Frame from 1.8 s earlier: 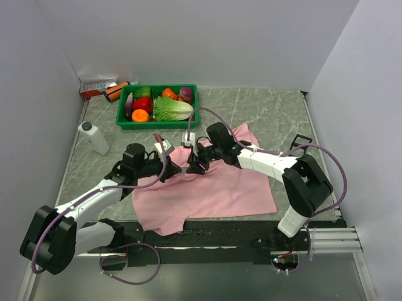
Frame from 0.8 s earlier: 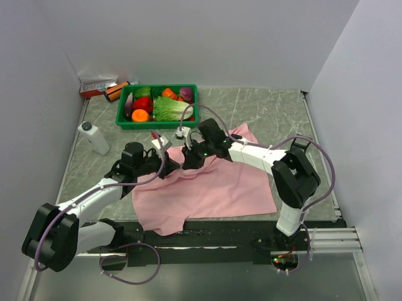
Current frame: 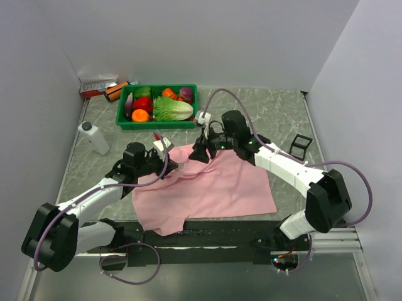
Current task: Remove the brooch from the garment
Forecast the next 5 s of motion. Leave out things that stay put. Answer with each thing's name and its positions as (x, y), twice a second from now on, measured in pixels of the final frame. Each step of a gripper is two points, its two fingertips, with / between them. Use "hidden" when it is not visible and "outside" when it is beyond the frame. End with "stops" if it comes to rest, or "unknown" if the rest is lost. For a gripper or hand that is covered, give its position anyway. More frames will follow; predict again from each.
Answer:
robot's right gripper: (189, 157)/(193, 148) (188, 172)/(191, 163) (186, 165)/(187, 161) (184, 163)/(185, 162) (184, 163)/(184, 163) (183, 163)/(183, 163) (182, 163)/(182, 163) (185, 163)/(185, 163) stops

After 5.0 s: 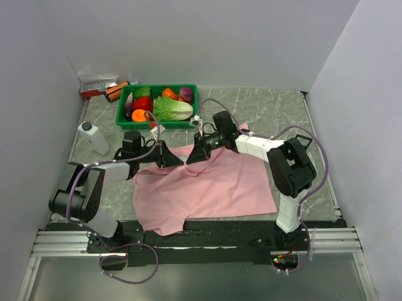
round silver brooch: (183, 159) (182, 157) (177, 160) (182, 157) (187, 155) (189, 154) stops
robot's left gripper: (183, 162)/(183, 162) (181, 159)/(183, 159) (175, 152)/(181, 154) (177, 155)/(183, 159) (184, 156)/(190, 162) (186, 154)/(190, 158) (188, 156)/(191, 159) (191, 158)/(192, 159) stops
robot's right gripper: (186, 162)/(186, 162) (186, 161)/(186, 161) (182, 164)/(182, 164) (187, 159)/(187, 159) (196, 153)/(196, 153) stops

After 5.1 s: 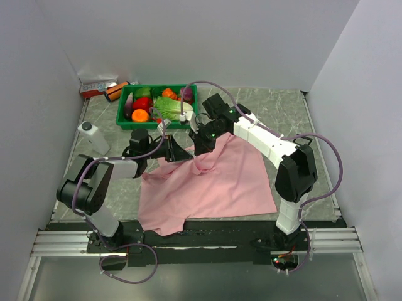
round silver brooch: (191, 154) (191, 149) (190, 146) (186, 144) (187, 160) (196, 169) (204, 175) (209, 177) stops
robot's left gripper: (193, 156)/(193, 156) (191, 149)/(191, 149) (190, 146)/(191, 145) (183, 142)/(185, 139) (174, 134)/(179, 142) (186, 156)/(190, 165) (204, 166)/(208, 170) (210, 166)/(212, 167) (207, 172)/(209, 174) (209, 172)/(210, 174) (210, 174)/(211, 175)
robot's right gripper: (195, 155)/(195, 155) (193, 150)/(193, 150) (193, 146)/(193, 146) (189, 143)/(189, 143) (193, 165)/(193, 165) (202, 171)/(202, 171) (210, 180)/(210, 180) stops

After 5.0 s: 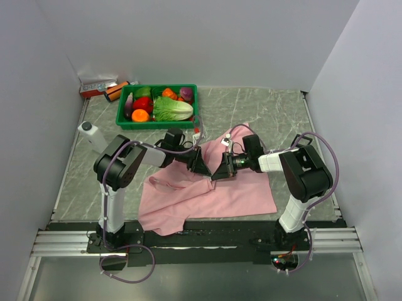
robot's left gripper: (211, 173)/(211, 175) (210, 177)/(210, 177) (210, 177)/(211, 177) (211, 178)/(211, 178) (212, 171)/(212, 172) (207, 178)/(207, 179) (205, 183)/(206, 184) (207, 183)/(207, 183) (208, 182)/(208, 183) (207, 181)/(208, 181) (206, 177)/(206, 177)

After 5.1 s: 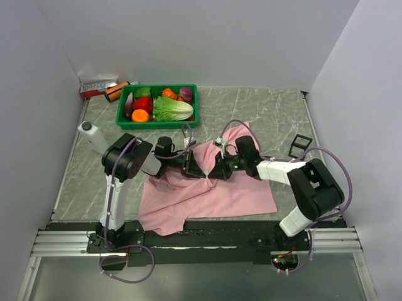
round silver brooch: (205, 174) (204, 175) (204, 174) (208, 169) (208, 167) (207, 167) (206, 166) (205, 168) (205, 169) (204, 169) (202, 162)
robot's left gripper: (206, 176)/(206, 176) (205, 178)/(205, 178) (205, 177)/(205, 177) (209, 172)/(209, 172) (209, 170)/(209, 170) (208, 169)/(208, 169) (207, 169)/(207, 170) (206, 171)/(206, 171) (205, 173)/(206, 173) (205, 174)/(206, 174) (194, 164)/(197, 164)
robot's right gripper: (208, 177)/(208, 177) (205, 180)/(205, 179) (205, 179)/(205, 179) (204, 181)/(204, 181) (206, 177)/(206, 177) (207, 171)/(208, 171) (207, 170)/(207, 170) (207, 172)/(207, 172) (207, 172)/(207, 172) (206, 174)/(206, 174) (206, 164)/(206, 164)

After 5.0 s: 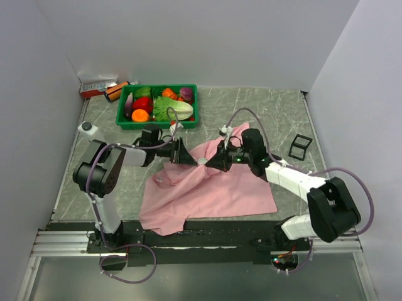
round silver brooch: (202, 161) (197, 166) (197, 170) (197, 170) (197, 168) hidden hidden (178, 131) (188, 134) (188, 136) (188, 138)
robot's left gripper: (194, 164)/(197, 164) (192, 159)/(195, 161) (194, 167)/(195, 171) (195, 169)/(196, 171) (195, 167)/(195, 167) (172, 168)/(172, 168) (157, 157)/(157, 157) (179, 127)/(179, 127) (186, 133)/(186, 133) stops
robot's right gripper: (206, 164)/(206, 164) (201, 169)/(201, 169) (199, 172)/(199, 172) (200, 174)/(200, 174) (200, 172)/(201, 171) (207, 165)/(209, 161) (210, 160)/(214, 154) (201, 135)/(205, 129) (197, 144)/(199, 140) (193, 142)/(194, 139) (192, 140)/(192, 138)

